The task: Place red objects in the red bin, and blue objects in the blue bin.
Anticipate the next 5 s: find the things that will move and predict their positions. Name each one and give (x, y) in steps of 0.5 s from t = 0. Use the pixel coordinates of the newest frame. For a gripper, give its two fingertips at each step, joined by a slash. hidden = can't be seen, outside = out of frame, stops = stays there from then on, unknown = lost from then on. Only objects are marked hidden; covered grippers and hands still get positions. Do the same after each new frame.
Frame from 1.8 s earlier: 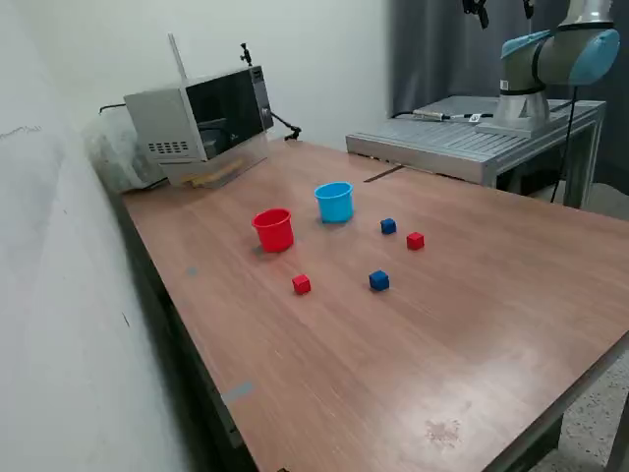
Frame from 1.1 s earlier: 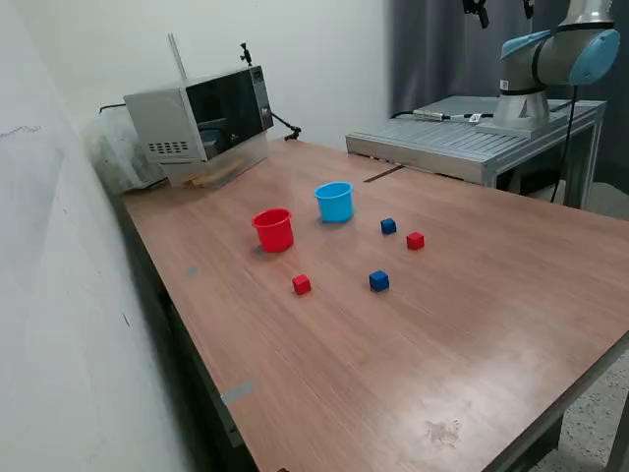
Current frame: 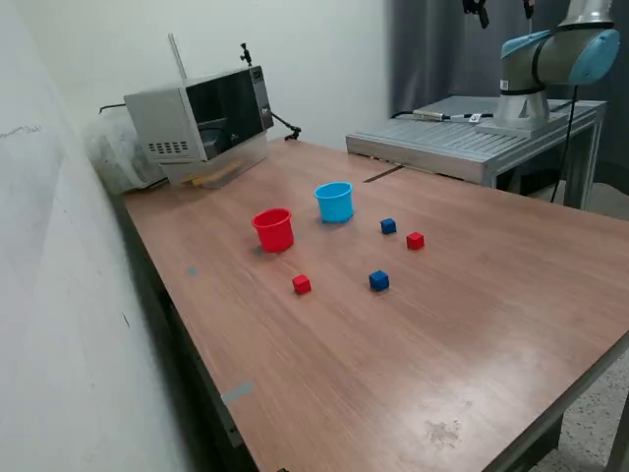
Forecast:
gripper: (487, 25)/(528, 16) (487, 25)/(528, 15) (487, 25)/(528, 16) (481, 27)/(522, 18) (453, 22)/(495, 12) (417, 34)/(462, 23) (376, 98)/(419, 94) (369, 179)/(412, 184) (352, 216)/(393, 228) (327, 232)/(364, 247) (312, 252)/(344, 272)

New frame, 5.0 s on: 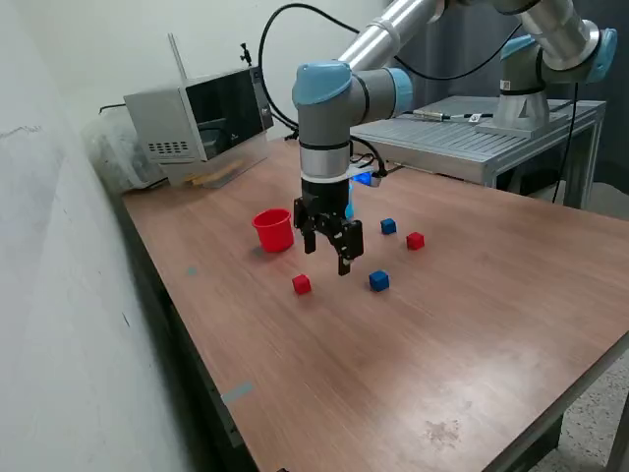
red cube: (302, 284) (302, 284) (302, 284) (302, 284) (302, 284) (302, 284) (302, 284) (302, 284) (301, 282) (293, 250) (284, 188)
gripper: (312, 252)/(344, 272) (289, 253)/(313, 274) (292, 255)/(315, 277) (302, 260)/(326, 283) (298, 262)/(321, 285) (290, 261)/(312, 284) (293, 264)/(314, 288) (302, 277)/(311, 286) (307, 286)/(307, 286) (293, 249)/(293, 249) (285, 178)/(285, 178)

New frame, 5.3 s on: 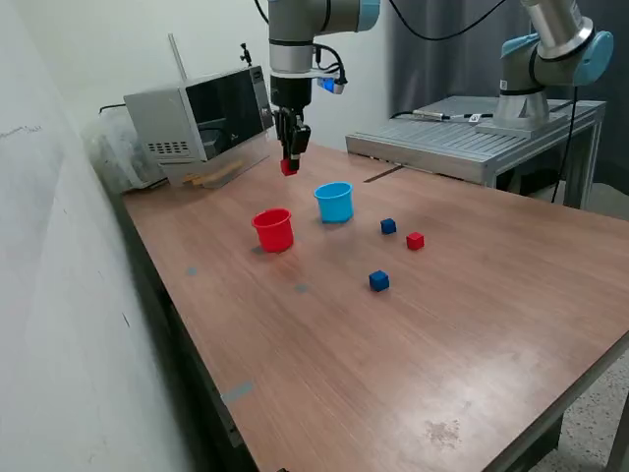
red cube: (289, 167) (291, 170) (287, 180) hidden hidden hidden hidden hidden hidden hidden hidden
gripper: (292, 167)/(292, 167) (294, 169)/(294, 169) (291, 181)/(291, 181) (283, 190)/(283, 190) (276, 194)/(276, 194) (273, 189)/(279, 200) (280, 183)/(290, 200) (304, 127)/(319, 140) (384, 101)/(415, 111) (430, 119)/(472, 129) (427, 176)/(471, 190)

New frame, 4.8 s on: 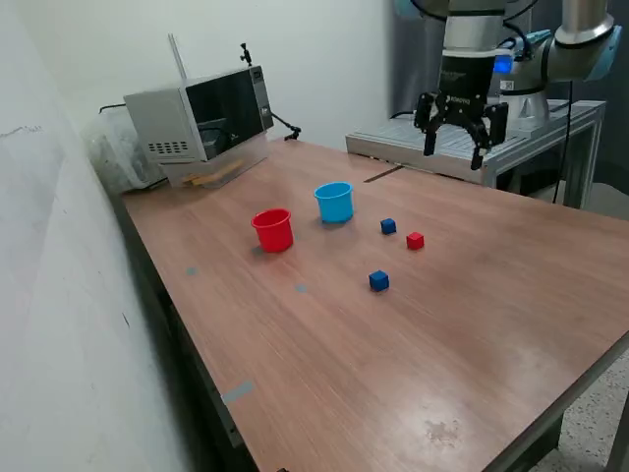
gripper: (431, 156)/(475, 169) (420, 201)/(463, 218) (414, 231)/(452, 253) (403, 243)/(437, 268) (385, 249)/(414, 275) (379, 257)/(406, 284) (376, 263)/(403, 290) (365, 261)/(388, 288) stops

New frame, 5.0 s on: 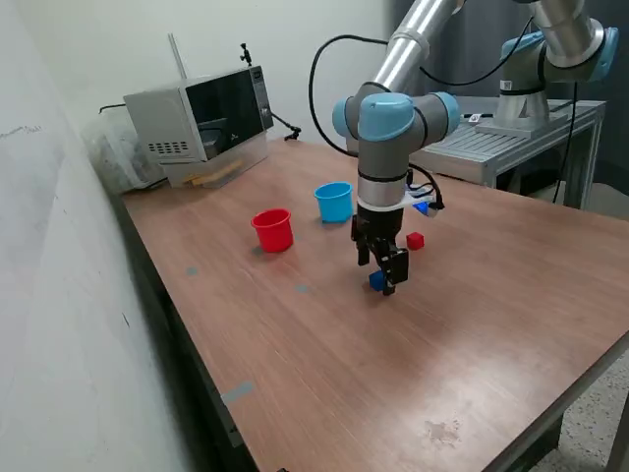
blue cube: (379, 280) (378, 280) (377, 279) (375, 278) (369, 243) (355, 196) (345, 165) (339, 160) (336, 162) (334, 164) hidden
gripper: (366, 265)/(389, 292) (366, 261)/(389, 288) (374, 272)/(383, 282) (378, 279)/(378, 279) (375, 261)/(375, 261) (356, 198)/(356, 198) (346, 168)/(346, 168) (339, 163)/(339, 163) (334, 163)/(334, 163) (335, 169)/(335, 169) (335, 177)/(335, 177)

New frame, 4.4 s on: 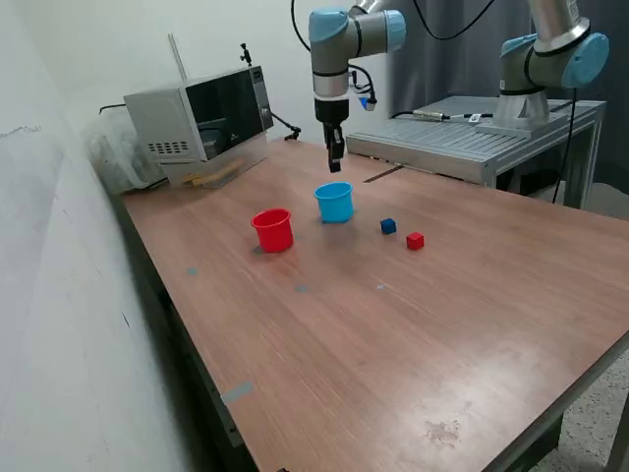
gripper: (335, 167)/(335, 167) (336, 176)/(336, 176) (331, 170)/(334, 180) (331, 162)/(338, 179) (358, 131)/(373, 146) (407, 122)/(435, 135) (424, 148)/(456, 161) (438, 177)/(473, 192) (438, 201)/(472, 218) (430, 216)/(464, 235) (414, 220)/(444, 240)

